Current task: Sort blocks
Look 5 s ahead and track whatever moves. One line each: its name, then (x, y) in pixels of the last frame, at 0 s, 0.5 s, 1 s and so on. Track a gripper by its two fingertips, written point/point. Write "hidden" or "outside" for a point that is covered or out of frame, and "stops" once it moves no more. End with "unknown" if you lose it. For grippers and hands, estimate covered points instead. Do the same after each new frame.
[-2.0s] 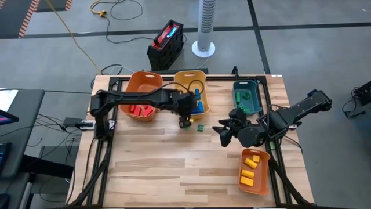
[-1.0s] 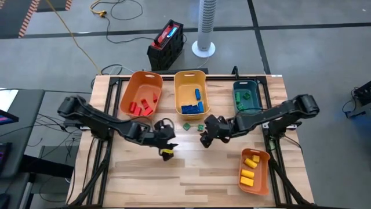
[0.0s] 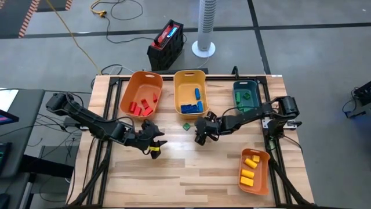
robot's left gripper: (165, 135)/(168, 141) (165, 135)/(167, 142) (165, 135)/(167, 142) (166, 135)/(169, 141) (166, 134)/(169, 141) (166, 136)/(169, 142) (177, 138)/(181, 143) (185, 128)/(193, 133) (184, 122)/(194, 130) (186, 120)/(195, 128) (189, 126)/(192, 129)
robot's right gripper: (195, 131)/(199, 124) (199, 133)/(203, 127) (202, 137)/(204, 134) (229, 112)/(233, 109) (243, 102)/(248, 101) (240, 102)/(248, 101) (233, 104)/(240, 102) (227, 116)/(233, 113) (226, 116)/(232, 113) (224, 116)/(230, 113) (224, 116)/(229, 113)

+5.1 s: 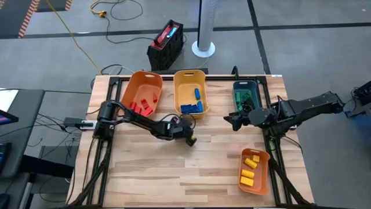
green block: hidden hidden (201, 132) (200, 133) (200, 133) (199, 133) (203, 131) hidden hidden hidden (239, 104)
robot's left gripper: (190, 127)/(193, 130) (201, 128)/(201, 134) (203, 125)/(205, 131) (204, 130)/(206, 136) (206, 129)/(208, 135) (208, 129)/(210, 136) (206, 125)/(209, 136) (202, 126)/(207, 138) (189, 133)/(194, 142) (170, 125)/(176, 134) (164, 124)/(169, 132)
robot's right gripper: (224, 117)/(229, 114) (214, 128)/(219, 125) (201, 136)/(205, 132) (206, 133)/(211, 129) (201, 133)/(205, 129) (199, 131)/(202, 128) (200, 133)/(202, 131) (230, 117)/(232, 116) (246, 100)/(248, 100) (239, 102)/(244, 100) (238, 97)/(246, 95)

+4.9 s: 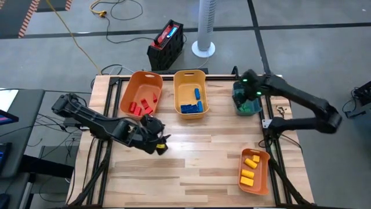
robot's left gripper: (166, 127)/(172, 136) (156, 123)/(160, 128) (151, 123)/(151, 125) (147, 120)/(147, 121) (147, 122)/(147, 122) (146, 120)/(146, 120) stops
robot's right gripper: (237, 100)/(245, 97) (250, 95)/(256, 93) (266, 95)/(268, 93) (276, 97)/(278, 95) (264, 100)/(264, 98) (253, 101)/(254, 100) (250, 105)/(253, 99) (248, 91)/(249, 89) (243, 93)/(244, 90) (239, 108)/(239, 107) (232, 127)/(232, 127)

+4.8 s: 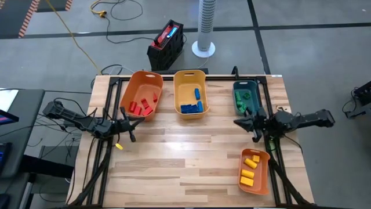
robot's left gripper: (145, 119)/(145, 119) (147, 124)/(147, 124) (144, 146)/(143, 147) stops
robot's right gripper: (234, 121)/(234, 121) (231, 130)/(231, 130) (229, 133)/(229, 132) stops

